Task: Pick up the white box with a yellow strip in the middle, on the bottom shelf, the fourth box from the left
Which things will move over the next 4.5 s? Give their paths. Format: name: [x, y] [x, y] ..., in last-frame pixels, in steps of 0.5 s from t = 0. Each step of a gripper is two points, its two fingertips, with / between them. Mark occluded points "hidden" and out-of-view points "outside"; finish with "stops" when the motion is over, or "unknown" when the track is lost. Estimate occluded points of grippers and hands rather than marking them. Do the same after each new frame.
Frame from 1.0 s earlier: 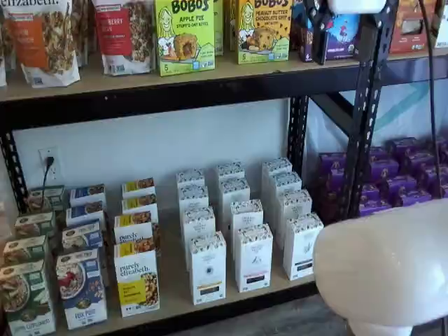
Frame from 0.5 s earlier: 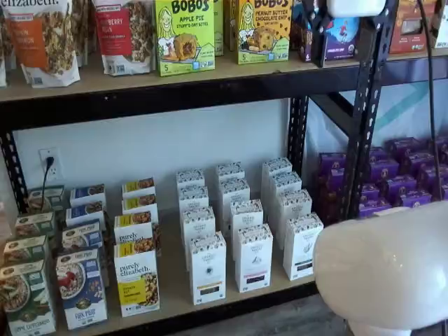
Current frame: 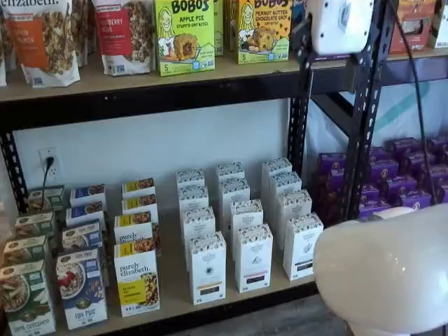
gripper: [305, 93]/[346, 89] [289, 130]/[328, 123] [274, 157]/[310, 152] [259, 182]/[293, 178] [250, 203]/[282, 197] [243, 218]/[274, 211] [237, 232]/[266, 225] [229, 243]/[257, 236] [223, 250]/[250, 242] [218, 249]/[244, 241]

